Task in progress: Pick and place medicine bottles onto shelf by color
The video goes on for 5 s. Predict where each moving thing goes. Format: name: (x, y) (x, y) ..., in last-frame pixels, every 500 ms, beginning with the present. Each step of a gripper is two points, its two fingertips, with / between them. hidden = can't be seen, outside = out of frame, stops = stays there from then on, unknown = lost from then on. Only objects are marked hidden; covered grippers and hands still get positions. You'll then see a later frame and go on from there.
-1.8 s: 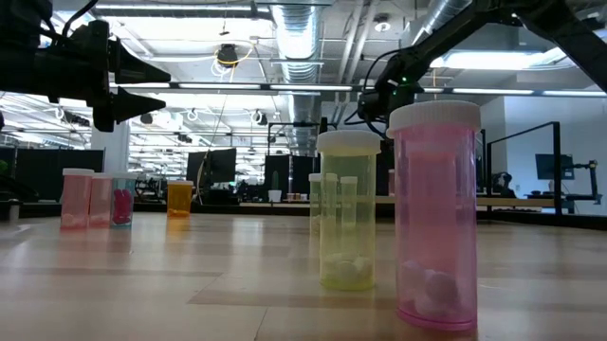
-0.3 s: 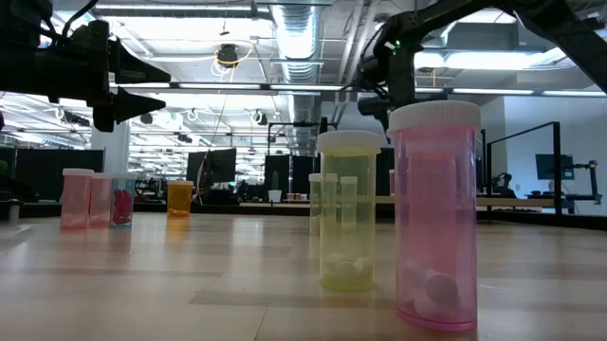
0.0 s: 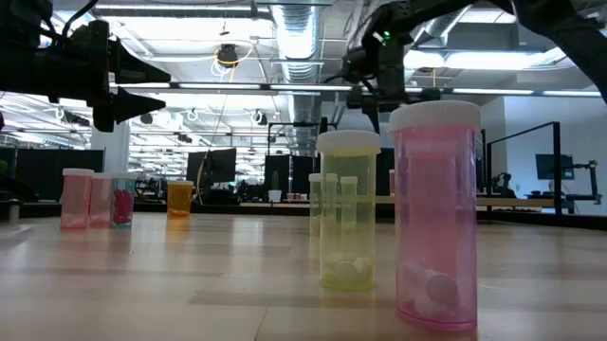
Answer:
pale translucent pill bottle: (348, 202) (348, 202) (348, 202) (348, 202) (348, 202) (348, 202) (348, 202) (347, 196) (355, 186) (371, 175) (386, 165)
robot's right gripper: (380, 139)/(408, 138) (363, 124)/(395, 123) (326, 122)/(365, 123) (331, 146)/(375, 142) (328, 173)/(372, 171) (325, 194)/(371, 193) (322, 202)/(367, 203) (335, 202)/(357, 202) (354, 161)/(374, 161) (381, 133)/(398, 133) (379, 165)/(394, 165)

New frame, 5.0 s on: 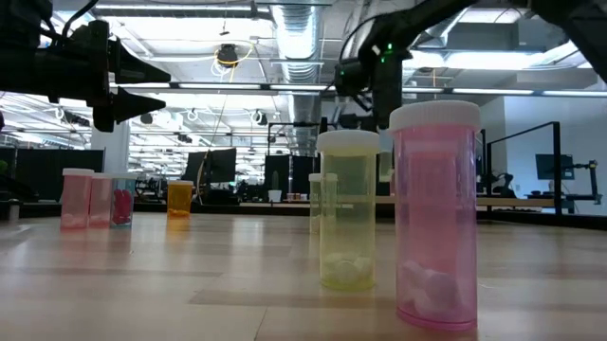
pale translucent pill bottle: (386, 165) (381, 172) (379, 177) (380, 177) (377, 176) (377, 176) (377, 176) (390, 175) hidden hidden (379, 177)
robot's right gripper: (379, 165)/(394, 165) (369, 174)/(383, 175) (374, 174)/(386, 176) (376, 175)/(387, 176) (372, 174)/(383, 176) (374, 174)/(384, 176) (373, 173)/(384, 175) (386, 171)/(397, 170) (402, 175)/(415, 173) (381, 174)/(393, 174) (374, 184)/(385, 185)

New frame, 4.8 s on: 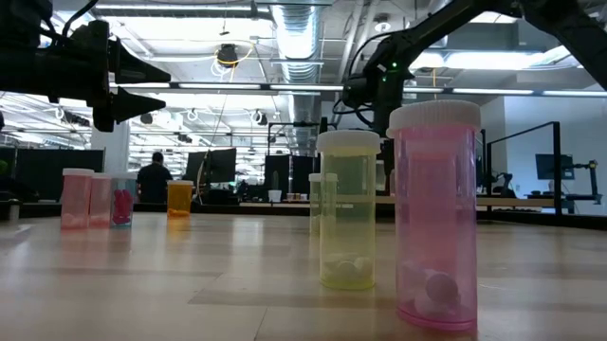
robot's right gripper: (375, 175)/(386, 176) (369, 180)/(379, 182) (369, 185)/(379, 186) (368, 187)/(378, 188) (368, 187)/(381, 188) (365, 172)/(383, 174) (366, 152)/(385, 153) (394, 107)/(415, 107) (404, 99)/(424, 99) (363, 97)/(391, 100) (311, 131)/(346, 138)

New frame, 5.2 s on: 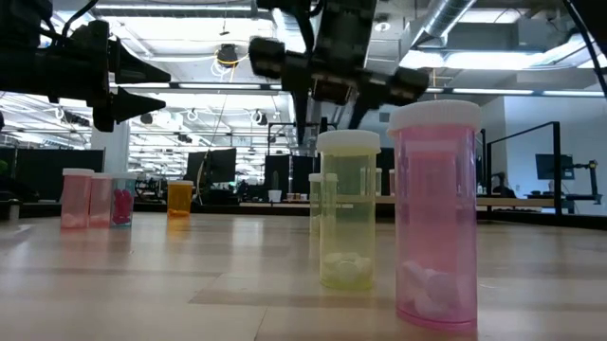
robot's right gripper: (300, 145)/(344, 154) (288, 157)/(351, 169) (290, 207)/(352, 213) (299, 212)/(341, 216) (315, 204)/(340, 206) (354, 140)/(374, 140) (405, 157)/(422, 157) (430, 176)/(445, 176) (413, 186)/(427, 187) (407, 184)/(421, 186) (409, 185)/(422, 187)

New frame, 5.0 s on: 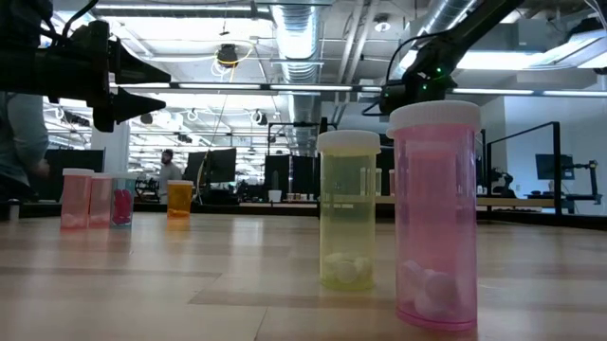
robot's right gripper: (409, 185)/(422, 187) (408, 193)/(421, 195) (401, 192)/(417, 195) (394, 184)/(420, 188) (402, 161)/(432, 162) (437, 122)/(470, 125) (502, 130)/(556, 130) outside outside outside outside

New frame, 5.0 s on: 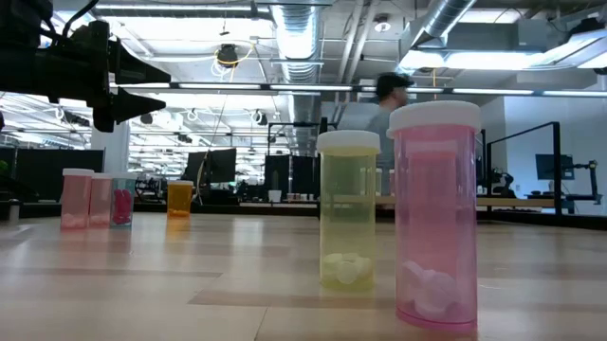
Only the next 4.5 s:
blue bottle with red pills: hidden hidden hidden hidden hidden hidden hidden (501, 153) (488, 170) (479, 180)
robot's right gripper: outside outside outside outside outside outside (542, 138)/(580, 138) (491, 145)/(515, 144) (472, 164)/(491, 165) (457, 169)/(472, 169)

